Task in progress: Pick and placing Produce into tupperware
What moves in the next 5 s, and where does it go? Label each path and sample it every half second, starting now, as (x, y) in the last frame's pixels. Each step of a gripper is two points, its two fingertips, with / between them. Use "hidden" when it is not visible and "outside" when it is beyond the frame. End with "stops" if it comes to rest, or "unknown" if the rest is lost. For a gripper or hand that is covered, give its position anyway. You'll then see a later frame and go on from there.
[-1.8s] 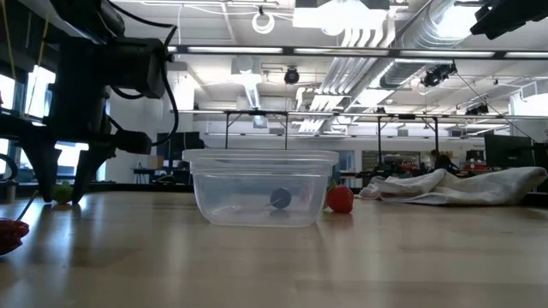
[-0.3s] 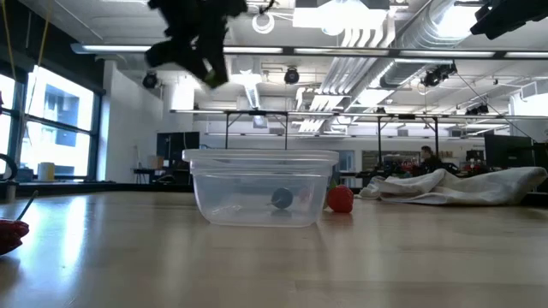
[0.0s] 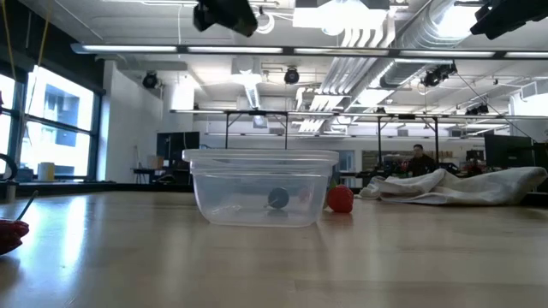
small red fruit with green leaves: hidden (277, 65) (271, 133) (259, 176) (253, 192) (253, 196) (253, 201) stops
clear plastic tupperware: (260, 187) (260, 187) (260, 187) (255, 187) (250, 187) stops
robot's left gripper: (251, 35)/(255, 27) (280, 71)/(276, 66) (275, 141)/(268, 136) (256, 196)/(247, 195) (256, 201)/(248, 201) (256, 201)/(245, 200) (285, 154)/(276, 150) (245, 113)/(236, 110) (220, 109)/(214, 108) (180, 113)/(182, 114) (226, 150)/(237, 145)

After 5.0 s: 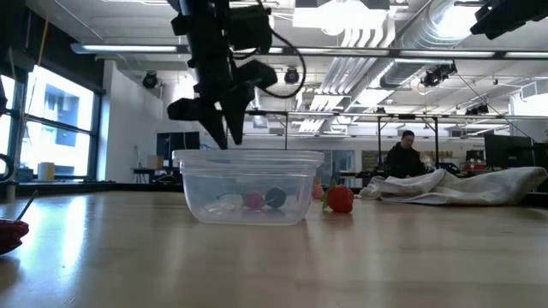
robot's left gripper: (226, 150)/(237, 145) (201, 152)/(215, 150) (206, 177)/(221, 175) (205, 178)/(220, 176) (200, 183)/(223, 180) (196, 189)/(230, 186) (198, 199)/(231, 197) (196, 199)/(220, 198) (195, 205)/(218, 204) stops

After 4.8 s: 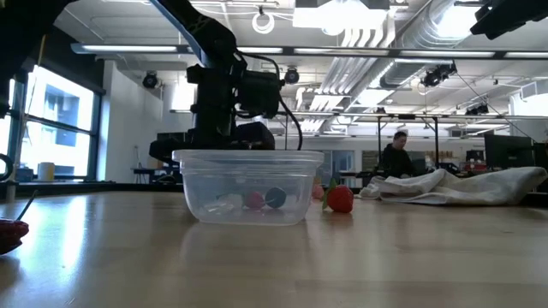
red strawberry: hidden hidden hidden hidden (289, 23) (283, 18) (269, 87) (256, 157) (252, 188) (247, 192) (245, 194)
robot's left gripper: (195, 206)/(217, 205) (200, 203)/(214, 202) (200, 202)/(216, 200) (214, 168)/(228, 163) (287, 59)/(293, 44) (292, 4)/outside (274, 101)/(265, 92) (258, 183)/(246, 181) (258, 198)/(246, 199) (250, 199)/(236, 198) (249, 199)/(231, 197)

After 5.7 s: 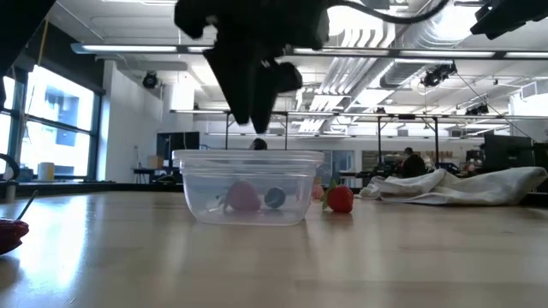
robot's left gripper: (260, 133)/(243, 125) (224, 28)/(197, 6) outside outside outside outside (100, 57)/(31, 46) outside (15, 80)/outside outside (12, 181)/outside

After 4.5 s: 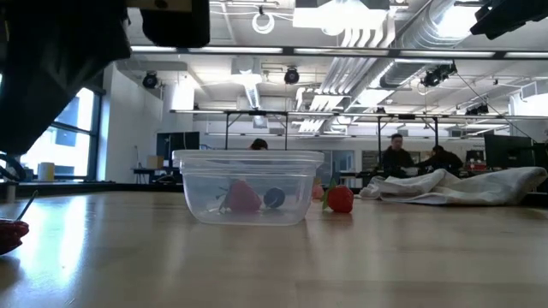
dark red pepper with stem: (7, 235) (7, 235) (7, 235) (5, 235) (3, 234) (3, 234) (2, 225) (3, 210) (101, 119) (296, 35) (285, 98)
robot's left gripper: outside (12, 181)/outside (58, 198)/outside (20, 255)/outside (27, 255)/outside (31, 255)/outside outside (4, 230)/outside (118, 115)/(87, 116) (304, 40)/(290, 40) (298, 121)/(287, 121)

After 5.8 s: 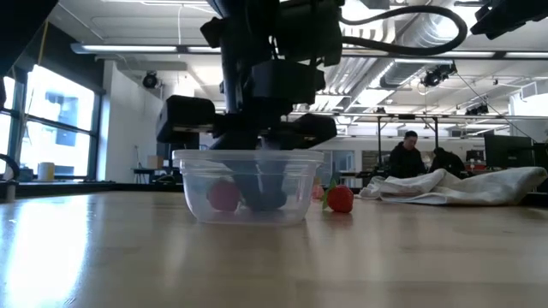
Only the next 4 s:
red strawberry: (224, 196) (230, 196) (233, 196) (235, 196) (231, 196) stops
clear plastic tupperware: (248, 187) (254, 187) (257, 187) (259, 187) (255, 187) stops
robot's left gripper: (270, 211)/(258, 212) (281, 204)/(270, 206) (288, 195)/(276, 196) (285, 203)/(268, 206) (281, 197)/(253, 200) (306, 98)/(290, 96) (330, 23)/(327, 20) (322, 61)/(322, 60) (325, 107)/(326, 106)

